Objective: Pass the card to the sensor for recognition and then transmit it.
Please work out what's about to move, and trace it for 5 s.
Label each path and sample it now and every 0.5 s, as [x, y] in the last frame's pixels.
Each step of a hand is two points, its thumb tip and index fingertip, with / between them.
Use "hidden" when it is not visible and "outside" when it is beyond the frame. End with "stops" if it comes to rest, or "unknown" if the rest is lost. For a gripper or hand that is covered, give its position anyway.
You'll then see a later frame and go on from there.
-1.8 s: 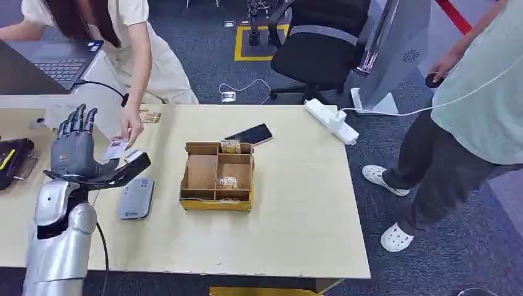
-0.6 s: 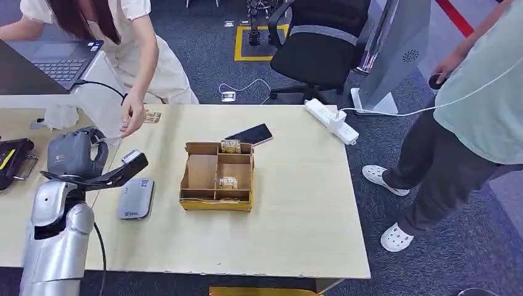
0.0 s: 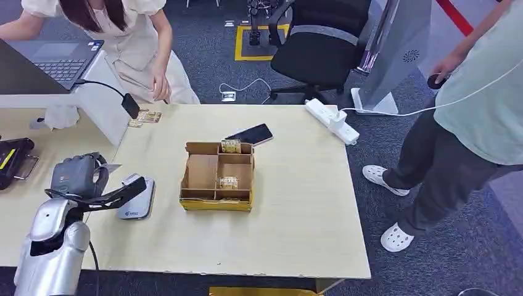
white card: [109, 168] [113, 182] [124, 196] [132, 205] [134, 211] [136, 215] [128, 187] [113, 139] [112, 106] [115, 98] [118, 96]
robot hand: [105, 170]/[105, 163] [109, 185]/[108, 177] [120, 199]/[120, 191] [130, 209]/[130, 201] [135, 214]/[135, 207] [138, 218]/[138, 210] [129, 191]/[129, 183] [113, 143]/[112, 136] [109, 110]/[106, 104] [114, 108]/[105, 92] [120, 111]/[103, 83]
human hand on the left: [155, 95]/[161, 101] [151, 81]/[151, 88] [154, 91]/[158, 98] [155, 95]/[160, 102] [155, 96]/[160, 102] [155, 96]/[161, 102] [152, 88]/[157, 96] [148, 75]/[151, 85] [119, 92]/[126, 109] [115, 94]/[120, 110] [121, 91]/[120, 103]
human hand with white controller on the right: outside outside [494, 102]/[514, 114] [484, 111]/[505, 122] [475, 121]/[495, 131] [496, 73]/[509, 89] outside outside outside outside outside

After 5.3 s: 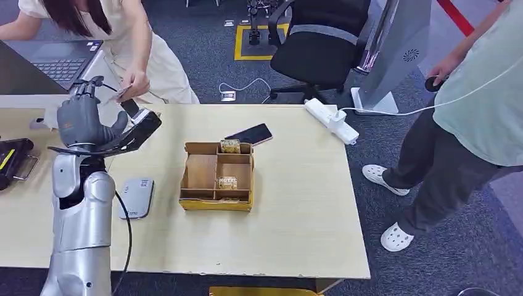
white card: [119, 94] [170, 81] [119, 42] [89, 49] stops
robot hand: [123, 114]/[102, 78] [127, 125]/[97, 73] [124, 159]/[128, 99] [147, 189]/[162, 141] [167, 201]/[187, 157] [186, 209]/[209, 167] [202, 210]/[221, 167] [213, 211]/[230, 168] [216, 214]/[233, 170] [215, 215]/[230, 171] [212, 215]/[226, 171]
human hand on the left: [124, 88]/[120, 99] [166, 83]/[173, 87] [119, 39]/[119, 45] [94, 43]/[99, 47] [116, 66]/[122, 71] [150, 95]/[157, 101] [151, 98]/[156, 104] stops

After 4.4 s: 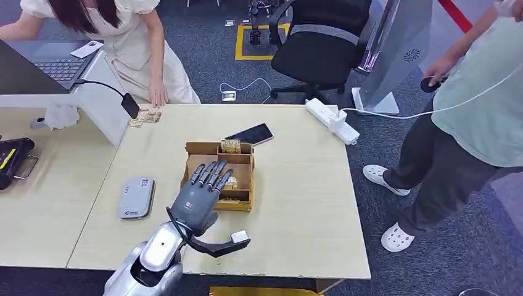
robot hand: [216, 215]/[231, 171] [213, 215]/[227, 171] [210, 215]/[222, 171] [207, 214]/[217, 169] [204, 212]/[212, 165] [201, 208]/[207, 161] [194, 203]/[199, 158] [189, 202]/[194, 156] [192, 204]/[197, 158] stops
human hand with white controller on the right: [500, 5]/[514, 15] [491, 9]/[507, 21] [482, 12]/[499, 26] [476, 16]/[494, 30] [474, 18]/[492, 33] [476, 19]/[494, 34] [481, 18]/[499, 34] [487, 16]/[505, 31] [494, 11]/[512, 25] [498, 8]/[516, 21] outside

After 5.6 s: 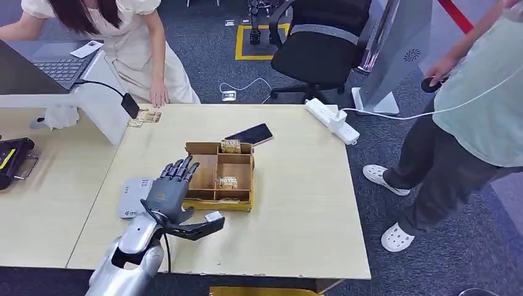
robot hand: [192, 209]/[198, 164] [188, 212]/[195, 167] [186, 213]/[196, 168] [178, 213]/[191, 168] [169, 214]/[186, 170] [167, 219]/[187, 175] [177, 218]/[197, 174] [188, 216]/[209, 174] [190, 215]/[209, 174] [188, 212]/[206, 177] [188, 206]/[200, 185]

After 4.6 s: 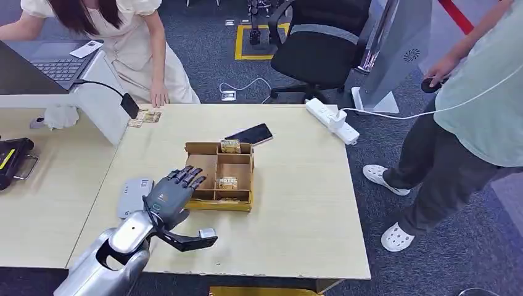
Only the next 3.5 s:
gold hotel card: [192, 200] [192, 199] [174, 178] [132, 128] [108, 95] [113, 85] [155, 89] [181, 92]
robot hand: [188, 212]/[205, 177] [188, 205]/[198, 187] [169, 180]/[173, 171] [124, 131]/[124, 122] [101, 101]/[98, 93] [93, 95]/[88, 88] [65, 114]/[53, 111] [47, 126]/[32, 125]
human hand on the left: [151, 100]/[155, 106] [151, 100]/[155, 106] [151, 98]/[155, 105] [142, 92]/[151, 103] [107, 82]/[127, 106] [118, 80]/[117, 92] [159, 83]/[163, 92] [184, 85]/[191, 92]

